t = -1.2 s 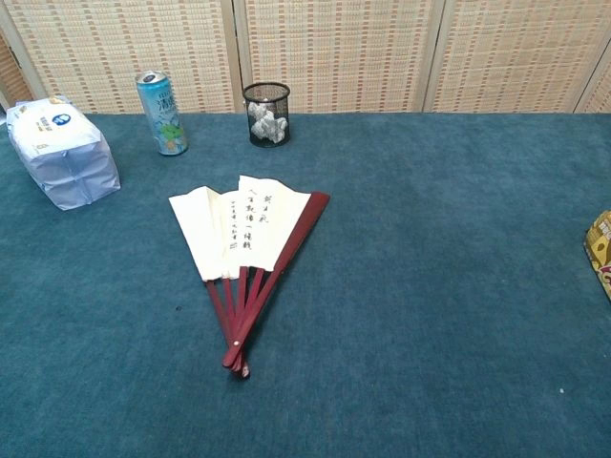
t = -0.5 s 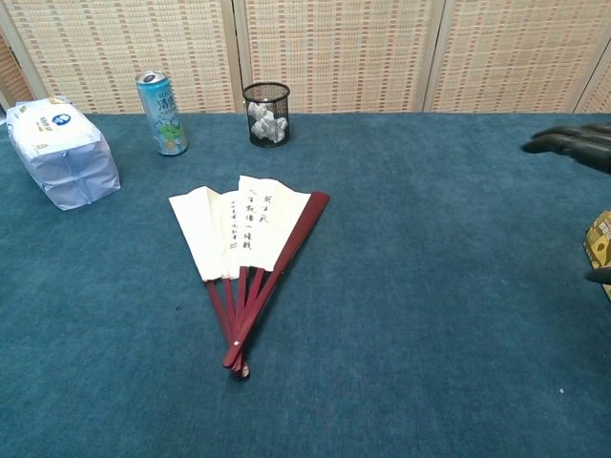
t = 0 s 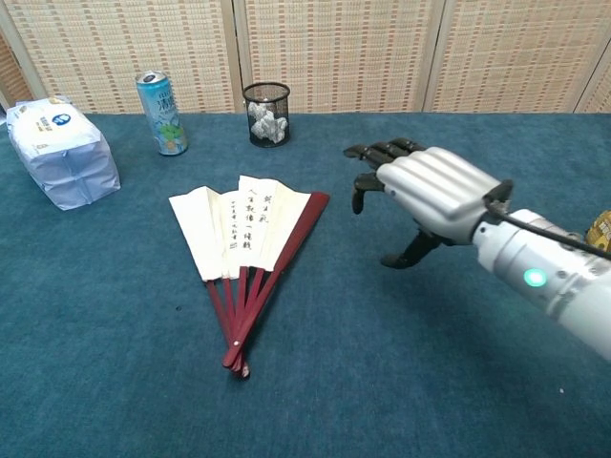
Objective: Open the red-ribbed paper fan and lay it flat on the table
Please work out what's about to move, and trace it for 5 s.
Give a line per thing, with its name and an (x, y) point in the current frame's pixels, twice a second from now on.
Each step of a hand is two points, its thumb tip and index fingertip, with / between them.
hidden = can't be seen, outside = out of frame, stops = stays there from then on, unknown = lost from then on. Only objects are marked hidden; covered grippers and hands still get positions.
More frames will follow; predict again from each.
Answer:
red-ribbed paper fan: (244, 253) (243, 252) (240, 249) (229, 231) (200, 179) (157, 126) (127, 116) (122, 113) (140, 89) (170, 99) (161, 159)
right robot hand: (382, 260)/(357, 212) (314, 269)/(296, 231) (276, 267)/(264, 244) (260, 236)/(256, 227) (222, 162)/(218, 150) (172, 89)/(164, 69) (142, 79)/(134, 56) (132, 67)/(125, 42) (168, 27)/(160, 7) (239, 43)/(233, 21) (304, 134)/(281, 113)
left robot hand: outside outside outside outside outside (88, 204)/(93, 163) (110, 184)/(93, 152) (111, 163)/(75, 147) (72, 136)/(35, 126) (26, 120)/(21, 83) (3, 177)/(14, 119)

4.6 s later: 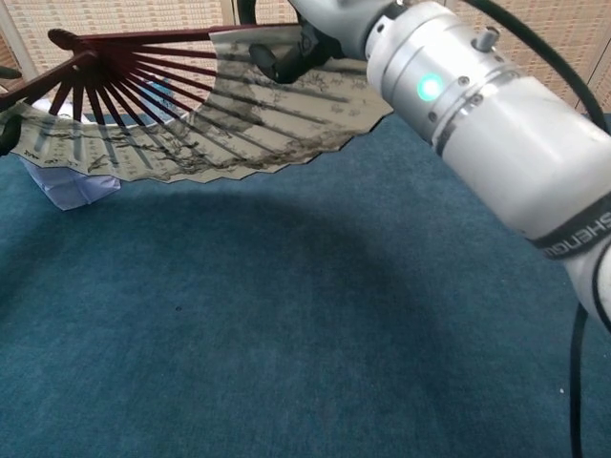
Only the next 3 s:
red-ribbed paper fan: (177, 103) (158, 173) (140, 235) (114, 280) (108, 303) (122, 309) (107, 287)
right robot hand: (254, 50)/(248, 26) (317, 155)/(289, 135) (365, 239)/(317, 186) (418, 279)/(358, 201) (479, 257)/(419, 172) (523, 255)/(462, 169) (535, 262)/(473, 177)
left robot hand: (17, 118)/(20, 74) (0, 192)/(12, 131) (0, 225)/(9, 183) (0, 244)/(7, 214) outside (0, 308)/(22, 282) (0, 269)/(4, 239)

